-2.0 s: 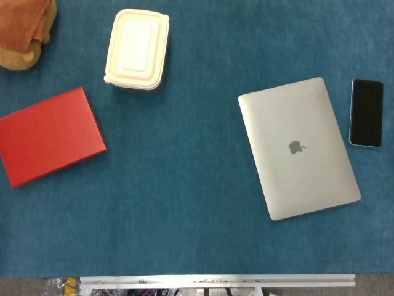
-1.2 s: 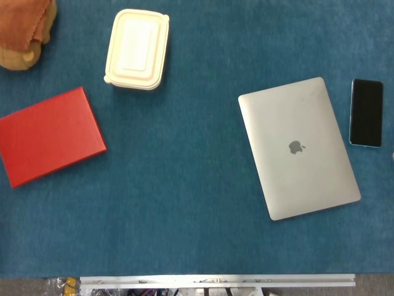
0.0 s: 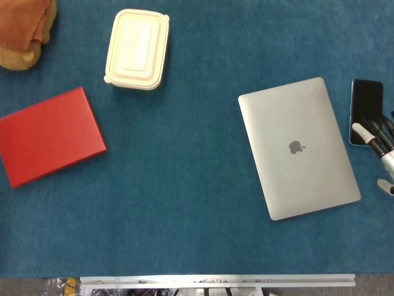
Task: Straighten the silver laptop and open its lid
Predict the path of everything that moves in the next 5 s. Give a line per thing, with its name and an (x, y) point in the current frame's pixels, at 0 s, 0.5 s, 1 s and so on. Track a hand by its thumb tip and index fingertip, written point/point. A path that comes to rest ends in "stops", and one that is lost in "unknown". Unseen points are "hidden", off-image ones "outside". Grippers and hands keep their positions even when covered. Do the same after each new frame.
silver laptop: (299, 148) (299, 148) (299, 148) (299, 148) (295, 146) (278, 136) (256, 125) (240, 114) (227, 107) (220, 104) (220, 104)
right robot hand: (379, 181)/(354, 125) (375, 187)/(347, 135) (369, 192)/(336, 144) (363, 192)/(329, 145) (354, 193)/(316, 147) (327, 189)/(291, 144) (295, 178)/(261, 134) (268, 169)/(234, 125) (239, 164)/(204, 120) (219, 152)/(183, 110) (222, 119)/(196, 79)

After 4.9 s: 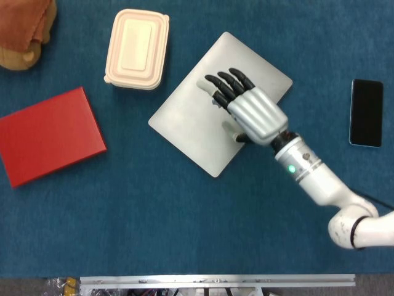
silver laptop: (220, 104) (220, 104) (220, 104) (220, 104) (220, 104) (220, 104) (222, 105) (226, 110) (237, 121) stops
right robot hand: (223, 124)/(198, 83) (217, 97)/(185, 64) (214, 92)/(182, 56) (215, 89)/(184, 53) (213, 88)/(181, 53) (212, 89)/(180, 55) (213, 90)/(182, 55) (219, 92)/(188, 57) (232, 94)/(202, 57) (244, 88)/(216, 49) (246, 87)/(219, 48)

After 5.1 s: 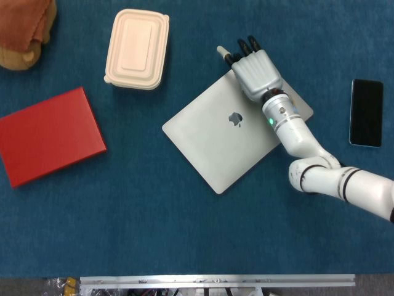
silver laptop: (237, 121) (241, 127) stops
left robot hand: outside outside outside outside (55, 223)/(75, 157) (113, 223)/(143, 165) (157, 225)/(191, 171) (190, 218)/(223, 167) (219, 211)/(249, 158) (231, 206)/(259, 156) (231, 200)/(258, 151)
right robot hand: (246, 87)/(219, 48) (255, 92)/(229, 53) (268, 98)/(244, 58) (281, 67)/(260, 28) (296, 59)/(281, 6) (310, 47)/(305, 0) (323, 37)/(321, 0) (332, 31)/(332, 0) (339, 24)/(342, 0) (346, 20)/(351, 0) (350, 17)/(355, 0)

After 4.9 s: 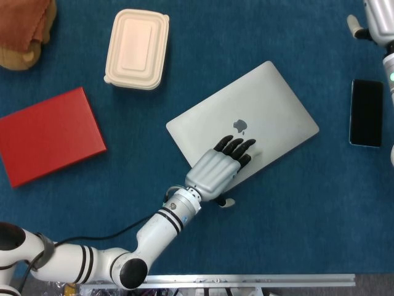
silver laptop: (243, 129) (242, 129) (239, 125) (237, 118) (235, 113) stops
left robot hand: (233, 201)/(260, 152) (223, 197)/(247, 146) (209, 190)/(233, 139) (195, 174)/(220, 124) (186, 165)/(210, 113) (161, 157)/(183, 102) (120, 147)/(133, 86) (91, 147)/(97, 81) (79, 152)/(82, 86) (72, 155)/(74, 88) (69, 154)/(69, 87)
right robot hand: (350, 17)/(356, 0) (348, 18)/(353, 0) (345, 19)/(348, 0) (340, 20)/(342, 0) (336, 22)/(337, 0) (327, 32)/(320, 0) (321, 66)/(298, 12) (316, 91)/(284, 40) (307, 101)/(277, 70) (300, 111)/(268, 88) (296, 117)/(258, 95)

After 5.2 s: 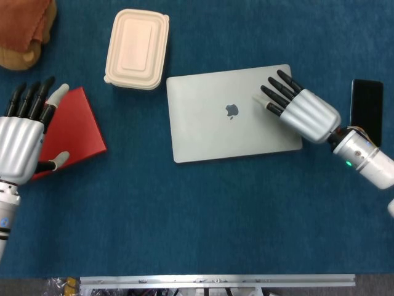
silver laptop: (234, 113) (216, 111) (206, 110) (203, 109) (203, 109) (203, 109) (203, 109) (201, 107) (195, 103) (194, 100) (195, 99)
cream lidded food container: (137, 49) (131, 49) (125, 48) (123, 47) (123, 47) (123, 47) (123, 47) (122, 46) (118, 43) stops
left robot hand: (68, 154)/(67, 86) (60, 152)/(57, 83) (55, 152)/(51, 83) (55, 156)/(54, 87) (59, 162)/(66, 95) (53, 162)/(60, 95) (44, 160)/(50, 92) (38, 160)/(42, 91) (28, 166)/(33, 99) (37, 185)/(50, 123) (61, 203)/(90, 150)
right robot hand: (295, 118)/(254, 97) (278, 119)/(235, 98) (266, 124)/(222, 100) (256, 137)/(213, 106) (232, 163)/(193, 120) (216, 163)/(177, 124) (204, 156)/(164, 120) (198, 150)/(158, 120) (193, 142)/(151, 118) (190, 129)/(149, 106) (193, 122)/(151, 98)

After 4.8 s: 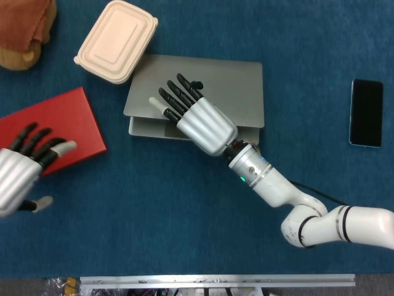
silver laptop: (195, 99) (196, 99) (196, 99) (197, 99) (199, 98) (199, 98) (201, 98) (202, 96) (203, 88) (203, 82) (203, 82)
left robot hand: (51, 199)/(75, 144) (75, 210)/(113, 158) (101, 209)/(143, 162) (112, 202)/(155, 158) (121, 196)/(162, 151) (129, 190)/(169, 147) (130, 191)/(169, 148) (130, 192)/(169, 149) (131, 192)/(169, 149) (130, 191)/(168, 148) (129, 190)/(167, 146)
right robot hand: (192, 124)/(151, 100) (193, 119)/(151, 96) (191, 117)/(149, 93) (197, 109)/(154, 84) (203, 101)/(161, 74) (205, 96)/(163, 68) (210, 87)/(168, 58) (221, 66)/(181, 34) (238, 37)/(201, 2) (249, 24)/(213, 0) (247, 23)/(211, 0)

